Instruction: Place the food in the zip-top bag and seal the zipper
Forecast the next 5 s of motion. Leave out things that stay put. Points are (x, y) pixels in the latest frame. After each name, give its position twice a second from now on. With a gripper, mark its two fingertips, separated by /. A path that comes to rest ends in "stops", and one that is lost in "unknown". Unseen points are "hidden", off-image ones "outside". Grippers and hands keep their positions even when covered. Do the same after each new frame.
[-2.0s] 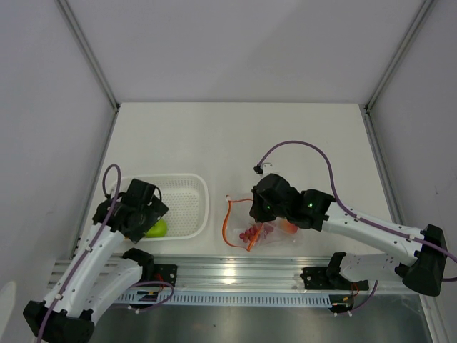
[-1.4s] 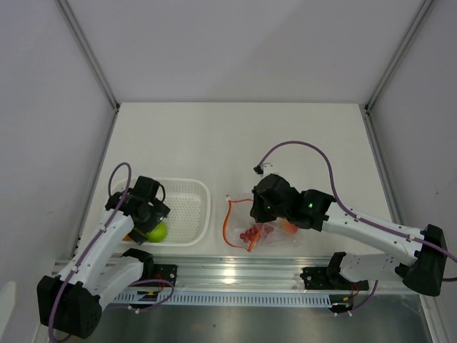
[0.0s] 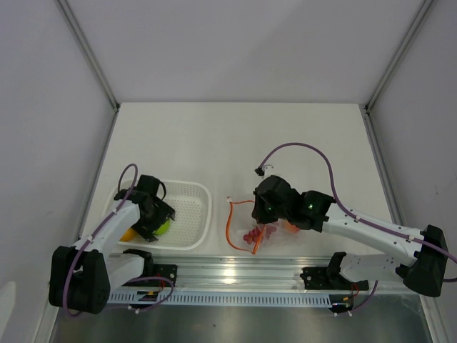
green apple: (160, 225) (164, 219) (178, 204) (195, 200) (213, 210) (224, 214) (229, 217) (235, 225) (258, 219) hidden hidden
robot's left gripper: (157, 237)/(171, 221) (163, 231)/(177, 215) (179, 206)/(191, 197) (201, 208)/(208, 208) (220, 219)/(224, 224) (228, 223)/(235, 227) (230, 226)/(239, 229) (231, 227)/(242, 230) (231, 226)/(242, 230) (214, 209)/(231, 212) (156, 215)/(178, 202)

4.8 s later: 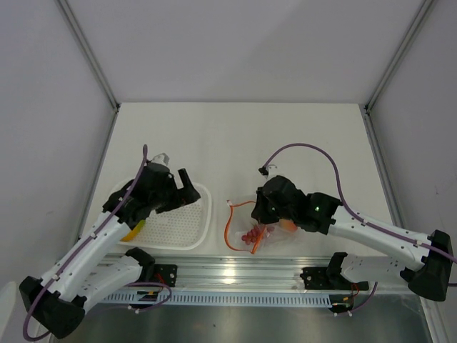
yellow-green mango: (132, 229) (131, 229) (131, 229) (131, 229) (131, 228) (131, 231) (132, 227) (138, 218) (153, 201) (174, 193) (195, 197)
robot's left gripper: (176, 203)/(198, 195) (138, 222)/(157, 202) (125, 229)/(142, 208) (124, 231)/(137, 208) (124, 238)/(134, 215) (127, 241)/(135, 219) (130, 237)/(135, 221) (136, 227)/(142, 211) (152, 207)/(159, 194) (173, 195)/(180, 187) (198, 199)/(204, 197)

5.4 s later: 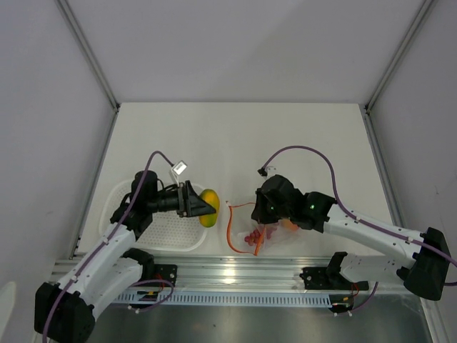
yellow-green mango: (208, 208) (222, 217) (232, 222) (236, 220) (239, 217) (243, 222) (262, 224) (271, 225) (275, 225) (275, 227) (267, 229)
clear zip-top bag with orange zipper: (265, 226) (265, 226) (264, 225) (263, 223) (262, 220) (263, 220) (264, 221) (265, 221) (267, 223) (266, 218) (261, 217)
bunch of red grapes: (260, 234) (260, 234) (259, 234) (258, 232) (257, 230) (258, 230) (255, 231) (254, 233) (256, 232) (258, 226) (255, 226)
robot's left gripper: (210, 210)/(215, 210) (226, 220)/(232, 221) (231, 227)/(239, 227) (234, 224)/(245, 220) (238, 222)/(248, 216) (239, 221)/(250, 217) (231, 217)/(246, 214) (219, 224)/(235, 222) (233, 227)/(236, 226) (244, 213)/(244, 213) (254, 207)/(254, 207)
robot's right gripper: (252, 216)/(252, 216) (252, 216)/(252, 216) (252, 215)/(252, 215) (250, 215)/(250, 215) (250, 214)/(250, 214) (253, 212)/(253, 212) (255, 212)/(255, 212) (256, 211)/(256, 211) (260, 212)/(260, 212) stops

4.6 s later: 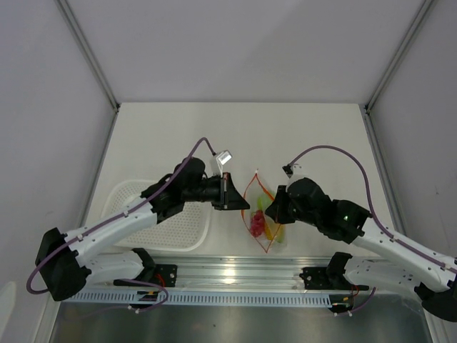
green apple: (268, 203) (263, 206) (258, 206) (257, 205) (259, 206) (259, 207) (257, 207) (256, 207) (256, 207) (259, 205) (260, 202)
yellow-green mango: (274, 228) (264, 229) (262, 226) (262, 224) (263, 225) (263, 227) (262, 227) (263, 228) (263, 229) (262, 228) (259, 227)
clear zip-top bag with orange zipper: (265, 215) (260, 218) (259, 218) (259, 217) (259, 217) (259, 219) (259, 221) (259, 221) (258, 221) (256, 219) (255, 218)
bunch of red grapes: (258, 223) (254, 228) (253, 227) (252, 227) (253, 227) (253, 229) (253, 229) (252, 230) (250, 230) (246, 230) (243, 228)
robot's left gripper: (249, 206)/(249, 206) (252, 210)/(252, 210) (249, 211)/(253, 212) (248, 219)/(259, 222) (251, 217)/(266, 222) (252, 218)/(253, 218) (248, 219)/(248, 219) (247, 218)/(247, 218) (246, 218)/(246, 218) (240, 214)/(248, 217) (235, 212)/(253, 218)
robot's right gripper: (266, 211)/(266, 211) (260, 214)/(260, 214) (256, 209)/(256, 209) (259, 203)/(259, 203) (255, 204)/(255, 204) (260, 206)/(262, 206) (257, 190)/(266, 190) (251, 190)/(255, 188) (244, 192)/(249, 190) (241, 189)/(241, 189) (244, 188)/(244, 188)

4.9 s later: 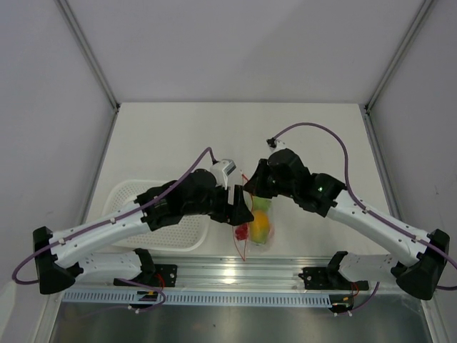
green apple: (260, 202) (261, 203) (262, 204) (261, 210) (258, 223) (262, 244) (262, 251) (260, 252) (267, 255) (275, 238) (276, 234)
yellow-green mango: (259, 227) (258, 227) (257, 227) (255, 233) (248, 249) (244, 272) (238, 280) (236, 281) (239, 282) (248, 263) (246, 253)
clear zip-top bag with orange zipper: (255, 218) (254, 218) (254, 218) (251, 223) (245, 238) (241, 256) (237, 263) (235, 264) (238, 265) (246, 250) (248, 244)
bunch of red grapes: (243, 228) (244, 227) (245, 227) (243, 230) (238, 243) (233, 261) (230, 267) (229, 268) (232, 267) (240, 249) (248, 240)
pink-orange peach: (265, 232) (265, 232) (265, 233) (261, 238) (253, 254) (248, 277) (241, 284) (239, 285) (242, 286) (251, 266) (256, 254)
robot's left gripper: (235, 212)/(253, 217) (237, 215)/(254, 220) (242, 214)/(242, 214) (240, 217)/(240, 217) (239, 231)/(239, 231) (236, 248)/(236, 248) (232, 256)/(232, 256) (232, 257)/(232, 257) (234, 257)/(234, 257) (243, 243)/(243, 243) (239, 226)/(248, 243)
robot's right gripper: (244, 187)/(244, 187) (245, 188)/(245, 188) (245, 186)/(251, 189) (265, 181)/(277, 182) (266, 197)/(278, 191) (262, 215)/(269, 202) (260, 225)/(261, 207) (260, 230)/(255, 214) (260, 227)/(258, 224) (256, 218)/(256, 218) (255, 224)/(255, 224)

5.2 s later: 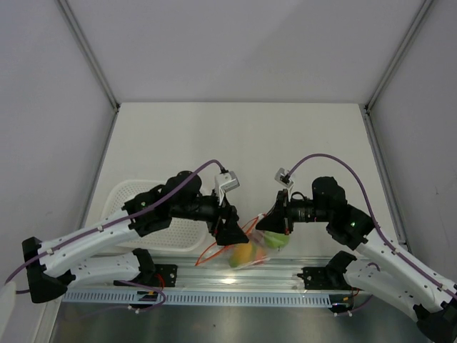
green apple: (276, 237) (278, 236) (277, 238) (277, 239) (277, 239) (277, 239) (278, 241) (283, 244) (288, 244) (291, 241) (290, 236)
yellow-green mango: (243, 254) (244, 254) (241, 252) (241, 252) (241, 252) (241, 252) (241, 252) (243, 251) (249, 249) (252, 246) (253, 246)
clear zip-top bag with orange zipper: (248, 245) (248, 244) (246, 244) (246, 243) (246, 243) (246, 243) (247, 243) (251, 243) (257, 241) (259, 238) (261, 237)
bunch of red grapes: (249, 239) (247, 239) (246, 238) (245, 238) (245, 238) (245, 238) (247, 238) (252, 239) (259, 239) (261, 236) (261, 234)
pink-orange peach: (256, 254) (258, 254) (255, 255) (254, 255) (254, 255) (254, 255) (254, 256) (257, 257) (264, 257) (267, 254) (267, 252)
robot's left gripper: (239, 219)/(248, 238) (249, 203)/(257, 218) (256, 207)/(259, 213) (257, 209)/(258, 210) (258, 209)/(259, 212) (258, 211)/(258, 211) (258, 212)/(258, 212) (259, 213)/(259, 213) (256, 213)/(256, 213) (254, 216)/(254, 216) (248, 220)/(248, 220)
robot's right gripper: (255, 226)/(255, 226) (255, 224)/(255, 224) (252, 223)/(252, 223) (252, 223)/(252, 223) (252, 221)/(252, 221) (251, 222)/(251, 222) (254, 222)/(254, 222) (256, 221)/(256, 221) (257, 217)/(257, 217) (262, 210)/(262, 210) (266, 204)/(266, 204)

